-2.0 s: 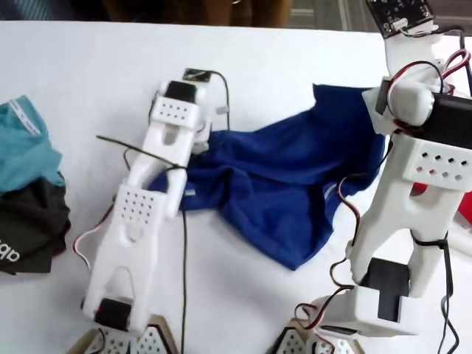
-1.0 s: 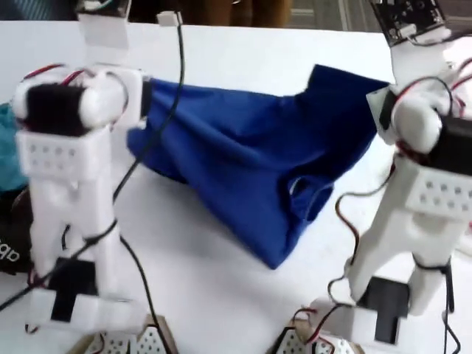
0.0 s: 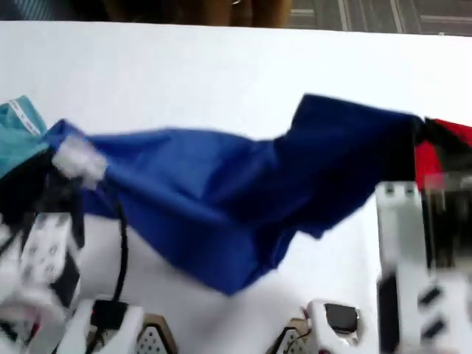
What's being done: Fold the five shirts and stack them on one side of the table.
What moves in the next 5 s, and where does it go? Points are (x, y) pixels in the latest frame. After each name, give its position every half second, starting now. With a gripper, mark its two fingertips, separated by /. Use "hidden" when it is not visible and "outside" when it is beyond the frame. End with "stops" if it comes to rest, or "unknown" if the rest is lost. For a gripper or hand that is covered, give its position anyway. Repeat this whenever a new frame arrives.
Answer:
blue printed T-shirt: (247, 188) (245, 201) (237, 174) (234, 173) stops
left gripper: (53, 146)/(48, 144) (112, 120)/(106, 118) (147, 95)/(142, 94) (149, 104)/(143, 103) (146, 105)/(131, 102) (139, 131)/(114, 124) (124, 177)/(100, 167) (150, 207)/(124, 201) (159, 210)/(136, 198) (167, 212)/(146, 196) (169, 214)/(148, 196)
right gripper: (415, 122)/(423, 121) (383, 77)/(390, 75) (328, 85)/(333, 84) (321, 94)/(326, 93) (320, 101)/(326, 100) (349, 93)/(354, 92) (341, 107)/(357, 100) (341, 103)/(359, 94) (346, 111)/(364, 102) (350, 118)/(368, 108) (350, 119)/(369, 108)

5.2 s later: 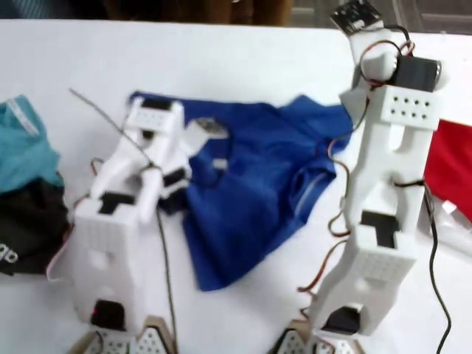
blue printed T-shirt: (233, 170) (233, 170) (226, 175) (219, 180) (217, 181) (218, 180) (218, 179) (214, 181) (210, 182) stops
left gripper: (170, 215)/(149, 195) (162, 203)/(153, 193) (140, 206)/(136, 202) (122, 215)/(118, 211) (123, 220)/(119, 216) (121, 223)/(117, 219) (111, 226)/(107, 222) (103, 223)/(94, 217) (110, 202)/(90, 189) (118, 183)/(98, 169) (118, 198)/(103, 188)
right gripper: (350, 119)/(369, 108) (350, 119)/(368, 108) (347, 119)/(365, 109) (316, 128)/(335, 120) (284, 145)/(301, 142) (303, 145)/(315, 143) (319, 135)/(326, 134) (322, 131)/(332, 129) (300, 130)/(315, 123) (263, 150)/(279, 140) (235, 175)/(249, 165)

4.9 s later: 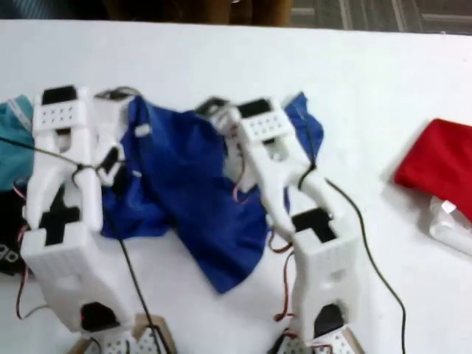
blue printed T-shirt: (210, 182) (212, 180) (223, 166) (223, 165) (223, 165) (222, 165) (220, 160) (216, 154) (218, 159) stops
left gripper: (118, 195)/(102, 184) (118, 209)/(110, 202) (119, 212)/(113, 207) (110, 216)/(105, 212) (100, 219)/(95, 215) (100, 219)/(95, 215) (100, 219)/(95, 215) (100, 219)/(95, 215) (100, 219)/(95, 215) (117, 187)/(112, 182) (90, 197)/(85, 192)
right gripper: (231, 176)/(247, 164) (249, 173)/(256, 167) (269, 143)/(275, 138) (265, 152)/(279, 142) (254, 234)/(265, 221) (240, 242)/(247, 233) (246, 204)/(250, 199) (262, 139)/(267, 133) (280, 105)/(294, 93) (277, 181)/(291, 167) (257, 212)/(268, 198)

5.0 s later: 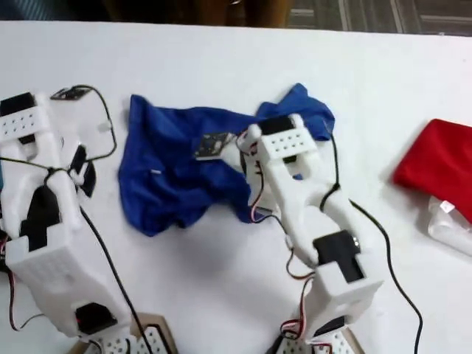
blue printed T-shirt: (218, 159) (219, 156) (220, 153) (221, 151) (221, 151) (221, 151) (220, 149) (217, 146) (215, 144) stops
left gripper: (90, 197)/(85, 192) (97, 191)/(87, 185) (105, 185)/(88, 178) (115, 178)/(94, 170) (136, 165)/(116, 158) (157, 151)/(138, 145) (150, 135)/(142, 133) (139, 112)/(134, 112) (129, 99)/(124, 99) (118, 92)/(114, 93) (117, 92)/(112, 92)
right gripper: (257, 212)/(268, 198) (265, 175)/(273, 164) (273, 137)/(279, 130) (280, 108)/(283, 103) (280, 108)/(283, 104) (280, 109)/(283, 105) (280, 110)/(286, 104) (282, 110)/(290, 103) (293, 111)/(305, 102) (312, 113)/(328, 102) (312, 114)/(330, 105)

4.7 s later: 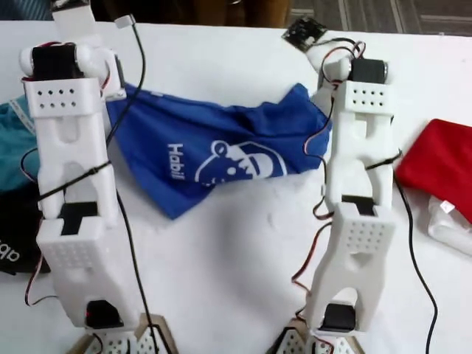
blue printed T-shirt: (212, 144) (212, 144) (212, 144) (212, 145) (212, 145) (212, 144) (211, 142) (212, 117) (216, 102) (217, 114) (215, 113)
left gripper: (117, 91)/(112, 92) (117, 92)/(113, 93) (118, 93)/(113, 94) (119, 96)/(114, 97) (118, 96)/(114, 96) (115, 94)/(111, 95) (112, 93)/(108, 94) (99, 53)/(94, 53) (79, 30)/(73, 29) (37, 31)/(31, 29) (47, 31)/(40, 29)
right gripper: (313, 111)/(330, 100) (311, 117)/(330, 109) (308, 122)/(327, 117) (299, 124)/(315, 118) (299, 122)/(307, 120) (302, 111)/(309, 109) (306, 100)/(311, 98) (326, 48)/(332, 47) (362, 10)/(369, 9) (389, 8)/(397, 7) (367, 4)/(375, 2)

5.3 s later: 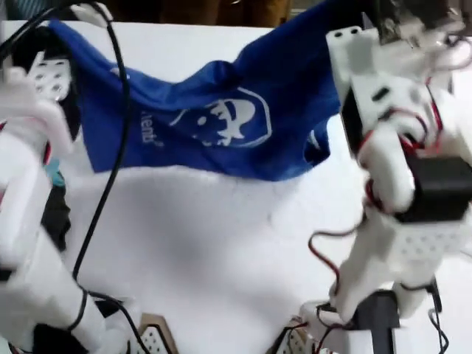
blue printed T-shirt: (214, 112) (210, 152) (247, 218) (225, 155) (223, 154) (224, 162) (225, 171) (226, 173) stops
left gripper: (53, 31)/(46, 29) (6, 77)/(0, 77) outside (71, 40)/(63, 37) (115, 51)/(109, 50) (125, 83)/(120, 82) (128, 116)/(122, 115) (131, 135)/(127, 133) (134, 148)/(130, 146) (136, 151)/(132, 150) (137, 153)/(133, 151)
right gripper: (354, 1)/(362, 0) (404, 18)/(413, 17) (463, 88)/(471, 86) (389, 10)/(398, 9) (321, 35)/(326, 33) (308, 68)/(313, 66) (308, 100)/(314, 98) (301, 120)/(309, 117) (297, 136)/(307, 131) (300, 145)/(309, 140) (301, 150)/(310, 145)

